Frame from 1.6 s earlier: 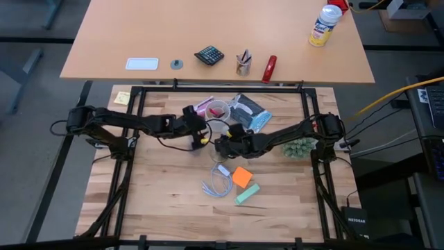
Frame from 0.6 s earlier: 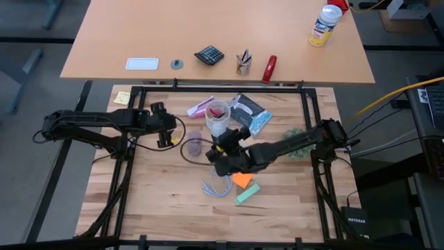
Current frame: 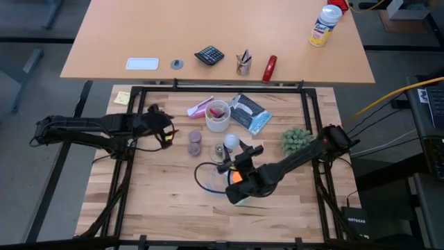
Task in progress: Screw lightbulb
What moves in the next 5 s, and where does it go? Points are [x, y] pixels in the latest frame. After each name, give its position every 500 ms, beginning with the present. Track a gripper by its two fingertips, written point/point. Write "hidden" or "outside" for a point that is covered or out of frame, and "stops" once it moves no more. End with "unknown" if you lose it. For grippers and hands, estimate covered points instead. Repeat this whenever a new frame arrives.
white lightbulb: [232, 143] [225, 147] [217, 151] [210, 156] [205, 163] [205, 148] [217, 143] [223, 144] [221, 144] stops
robot's left gripper: [174, 118]/[178, 129] [185, 121]/[190, 132] [195, 126]/[198, 137] [198, 129]/[201, 141] [198, 129]/[201, 141] [198, 130]/[201, 140] [197, 131]/[200, 141] [197, 133]/[200, 143] [199, 133]/[202, 143] [201, 129]/[203, 140] [204, 129]/[206, 139]
robot's right gripper: [225, 142]/[237, 137] [226, 140]/[237, 136] [223, 142]/[234, 137] [206, 157]/[212, 148] [199, 168]/[201, 155] [204, 153]/[205, 141] [211, 148]/[211, 137] [219, 149]/[219, 137] [217, 147]/[219, 137] [213, 146]/[216, 136] [213, 146]/[216, 136]

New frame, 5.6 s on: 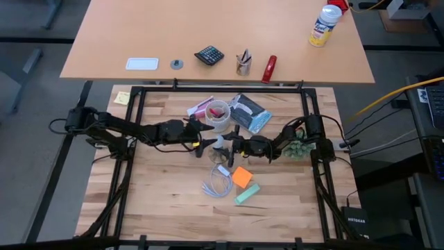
robot's left gripper: [214, 128]/[217, 139] [214, 128]/[216, 136] [215, 135]/[216, 140] [215, 139]/[216, 145] [215, 140]/[216, 146] [216, 143]/[216, 149] [217, 145]/[217, 151] [217, 144]/[217, 150] [217, 144]/[217, 150] [216, 137]/[217, 143] [215, 129]/[216, 135]

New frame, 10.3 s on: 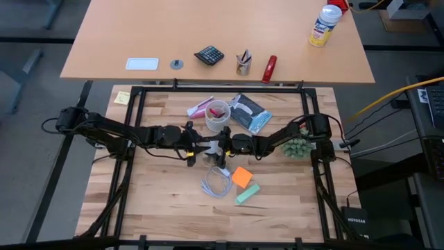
robot's right gripper: [205, 154]/[208, 140] [205, 157]/[207, 142] [205, 157]/[207, 143] [206, 158]/[209, 144] [219, 161]/[220, 146] [221, 163]/[222, 148] [221, 155]/[222, 148] [222, 150]/[222, 149] [217, 135]/[217, 135] [212, 138]/[212, 138] [212, 142]/[213, 142]

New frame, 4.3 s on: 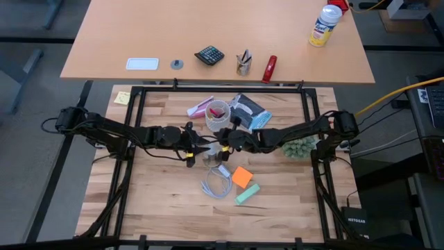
robot's left gripper: [209, 143]/[209, 149] [209, 143]/[209, 149] [209, 143]/[209, 149] [209, 143]/[209, 149] [209, 141]/[209, 147] [201, 146]/[201, 152] [206, 156]/[206, 158] [206, 149]/[206, 149] [205, 143]/[205, 143] [205, 148]/[205, 148] [209, 157]/[209, 157]
robot's right gripper: [214, 133]/[214, 133] [213, 141]/[213, 141] [211, 141]/[211, 141] [211, 145]/[211, 144] stops

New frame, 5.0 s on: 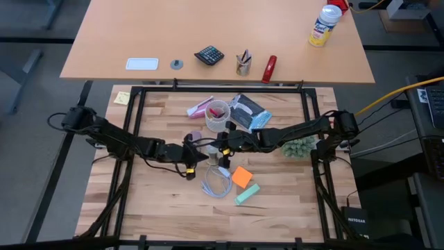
robot's left gripper: [209, 157]/[209, 157] [208, 149]/[208, 149] [206, 140]/[206, 140] [205, 144]/[205, 144] [209, 156]/[209, 156] [210, 149]/[210, 149] [208, 142]/[208, 142] [207, 138]/[207, 138] [211, 157]/[211, 157] [213, 148]/[213, 148] [211, 141]/[211, 141]

